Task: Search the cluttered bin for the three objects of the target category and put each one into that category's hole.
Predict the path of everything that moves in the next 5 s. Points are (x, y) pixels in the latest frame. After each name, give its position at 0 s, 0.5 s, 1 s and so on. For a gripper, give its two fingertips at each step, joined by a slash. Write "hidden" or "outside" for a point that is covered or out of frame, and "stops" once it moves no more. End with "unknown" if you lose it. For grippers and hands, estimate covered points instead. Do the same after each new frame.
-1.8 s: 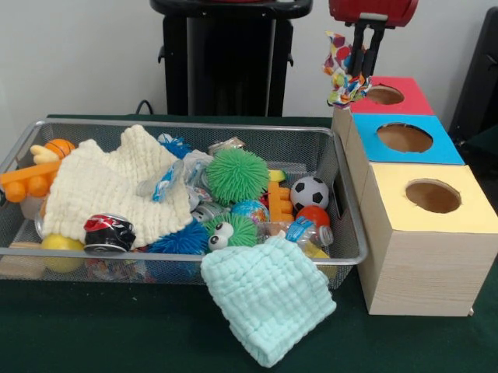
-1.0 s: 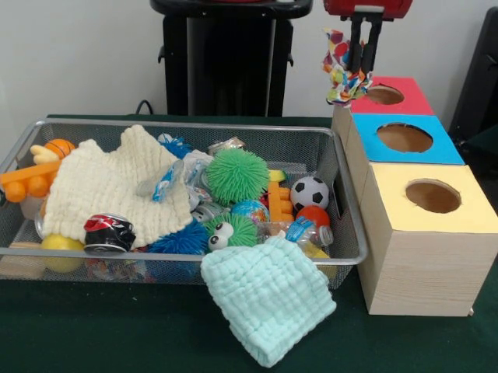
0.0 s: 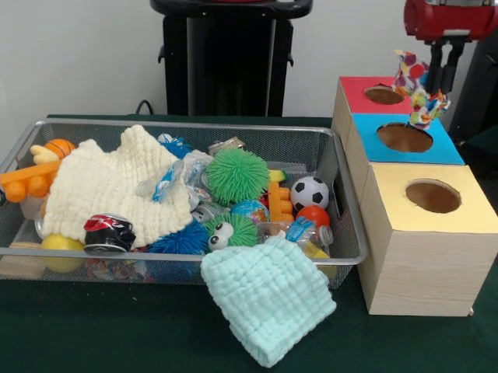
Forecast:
colorful polka-dot cloth: (419, 91) (427, 114) (433, 131) (440, 134) (451, 126) (461, 117) (456, 123) (440, 135) (429, 149) (431, 162) (432, 170)
gripper: (432, 91)/(432, 91) (447, 115)/(447, 115) (448, 137)/(448, 137) (455, 145)/(455, 145) (466, 130)/(466, 130) (481, 119)/(481, 119) (480, 123)/(480, 123) (455, 137)/(455, 137) (446, 150)/(446, 150) (445, 163)/(445, 163) (450, 176)/(450, 176)

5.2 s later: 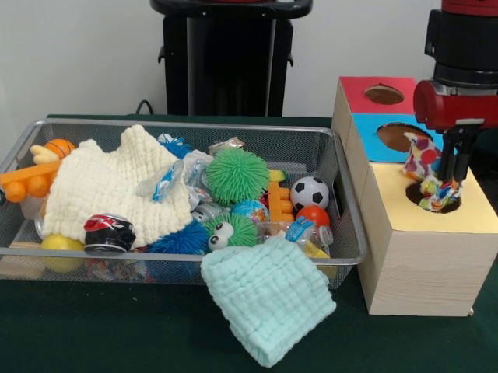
colorful polka-dot cloth: (431, 173) (430, 179) (430, 183) (430, 183) (430, 183) (432, 184) (437, 185) (434, 186) (435, 186) (434, 187) hidden
gripper: (448, 179)/(448, 179) (448, 190)/(448, 190) (447, 197)/(447, 197) (448, 198)/(448, 198) (448, 198)/(448, 198) (448, 198)/(448, 198) (452, 199)/(423, 201) (452, 199)/(422, 201) (453, 190)/(423, 191) (454, 134)/(423, 135) (474, 100)/(441, 101)

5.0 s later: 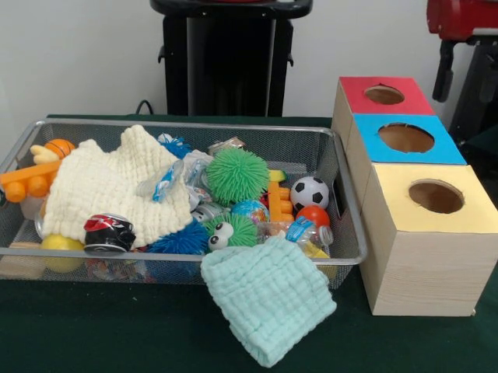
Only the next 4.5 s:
gripper: (474, 100)/(441, 101) (483, 93)/(448, 94) (431, 114)/(391, 115) (335, 144)/(297, 145) (333, 158)/(297, 161) (344, 145)/(310, 150) (321, 139)/(287, 145) (278, 137)/(244, 141) (288, 123)/(252, 127) (298, 112)/(262, 116)

